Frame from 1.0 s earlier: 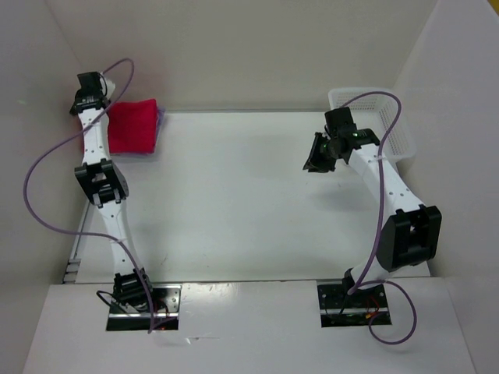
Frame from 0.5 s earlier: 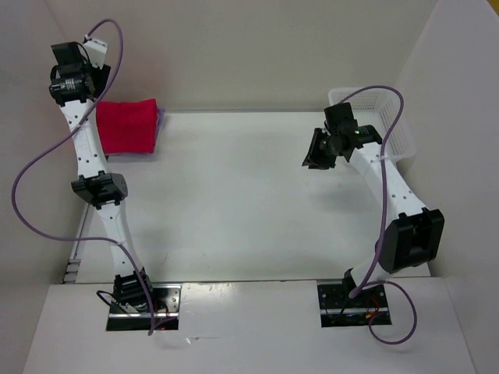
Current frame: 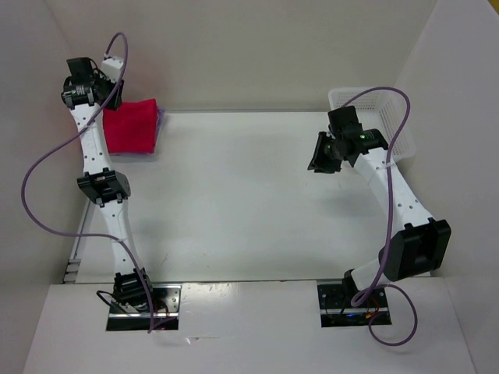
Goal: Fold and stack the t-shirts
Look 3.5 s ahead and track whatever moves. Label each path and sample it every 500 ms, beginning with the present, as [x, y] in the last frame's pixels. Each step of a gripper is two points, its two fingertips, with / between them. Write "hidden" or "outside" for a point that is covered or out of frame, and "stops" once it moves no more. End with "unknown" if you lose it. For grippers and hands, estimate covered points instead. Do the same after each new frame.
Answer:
robot's left gripper: [115, 100]/[121, 102] [104, 113]/[119, 115] [99, 119]/[120, 120] [101, 79]/[125, 85] [229, 56]/[246, 89] [324, 224]/[314, 256] [315, 234]/[302, 264] [282, 246]/[272, 274]
robot's right gripper: [309, 168]/[314, 170] [316, 176]/[321, 178] [302, 177]/[307, 178] [297, 174]/[308, 176] [307, 181]/[334, 188] [315, 223]/[338, 231] [315, 230]/[337, 239] [323, 216]/[348, 229]

